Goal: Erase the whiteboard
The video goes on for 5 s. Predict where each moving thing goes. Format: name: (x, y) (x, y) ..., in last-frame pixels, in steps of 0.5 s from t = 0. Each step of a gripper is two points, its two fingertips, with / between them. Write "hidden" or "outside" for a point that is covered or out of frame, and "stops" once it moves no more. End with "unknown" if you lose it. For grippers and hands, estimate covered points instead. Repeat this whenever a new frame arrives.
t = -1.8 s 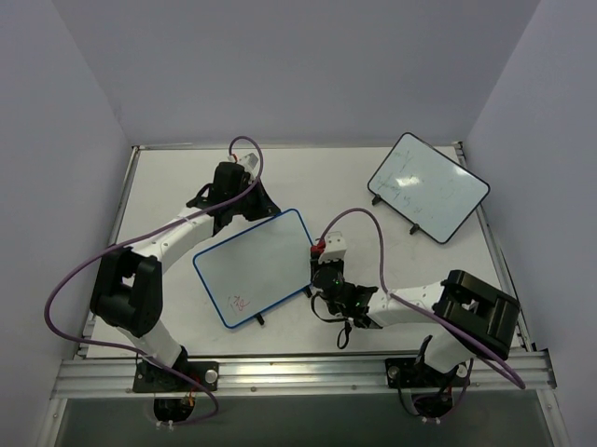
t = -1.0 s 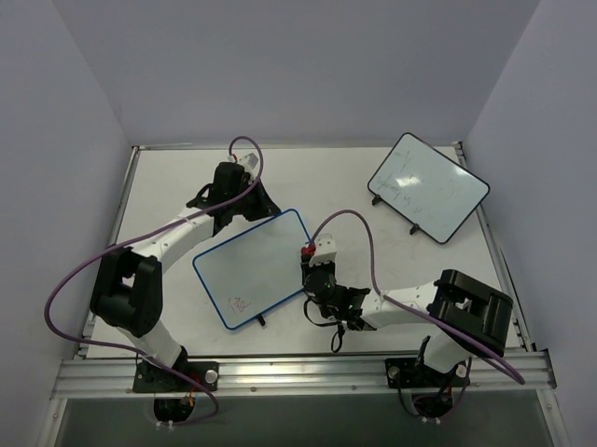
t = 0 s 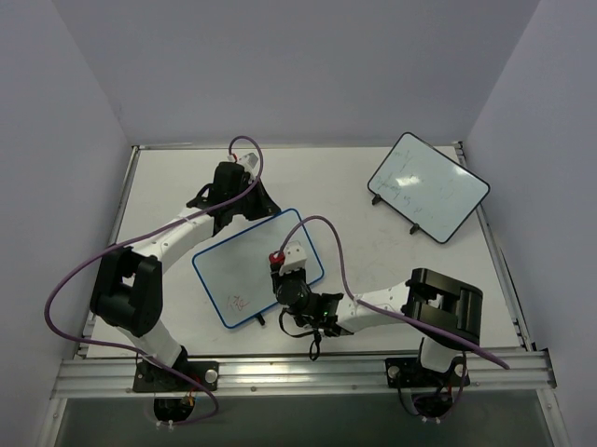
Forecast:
red bone-shaped eraser: (278, 258) (309, 254) (312, 253) (306, 256) (275, 267) hidden hidden hidden hidden (246, 294) (245, 294)
robot's left gripper: (280, 211)/(280, 211) (280, 211)/(280, 211) (273, 206)/(275, 205) (199, 193)/(208, 186) (193, 239)/(194, 238) (202, 251)/(202, 251) (206, 244)/(206, 244) (205, 240)/(205, 240) (210, 240)/(210, 240) (216, 240)/(216, 240) (220, 239)/(220, 239)
robot's right gripper: (275, 266)/(279, 265) (303, 263)/(307, 262) (305, 262)/(310, 261) (305, 264)/(310, 263) (274, 271)/(279, 269) (248, 297)/(252, 294) (236, 301)/(240, 297) (227, 305)/(231, 302) (227, 305)/(231, 302) (240, 298)/(244, 295) (247, 291)/(252, 289)

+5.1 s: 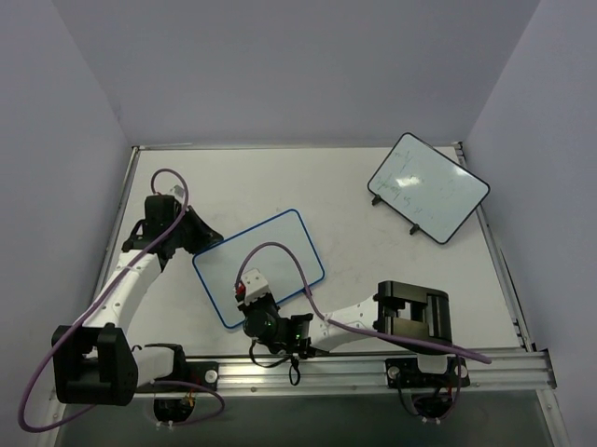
red bone-shaped eraser: (244, 294) (227, 302) (223, 303) (221, 303) hidden (265, 277) (282, 267) hidden hidden hidden hidden
robot's left gripper: (222, 238)/(222, 238) (227, 236)/(227, 236) (230, 234)/(230, 234) (231, 233)/(231, 233) (232, 233)/(232, 233) (233, 233)/(233, 233) (232, 233)/(232, 233) (230, 228)/(230, 228) (226, 223)/(226, 223) (217, 217)/(217, 216) (202, 212)/(203, 211)
robot's right gripper: (244, 292)/(249, 289) (228, 300)/(232, 297) (222, 303)/(226, 300) (226, 304)/(231, 301) (242, 301)/(247, 298) (261, 286)/(266, 284) (278, 276)/(282, 274) (295, 266)/(300, 266) (324, 262)/(329, 262) (361, 242)/(365, 243) (350, 223)/(354, 224)

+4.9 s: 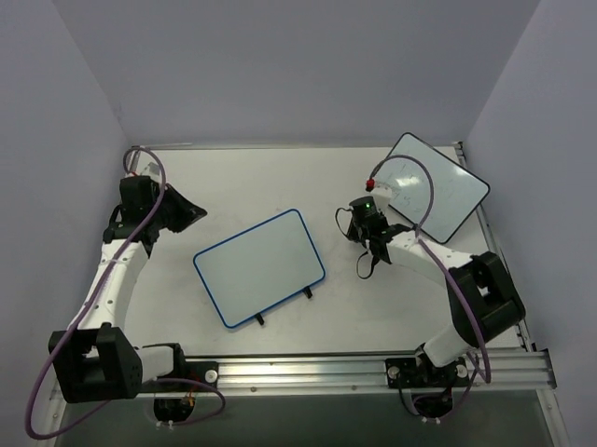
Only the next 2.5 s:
red bone-shaped eraser: hidden (333, 210) hidden (332, 197) stops
robot's right gripper: (353, 228)/(357, 229) (331, 206)/(335, 207) (320, 196)/(327, 196) (313, 193)/(339, 194) (320, 181)/(351, 184) (343, 213)/(376, 216)

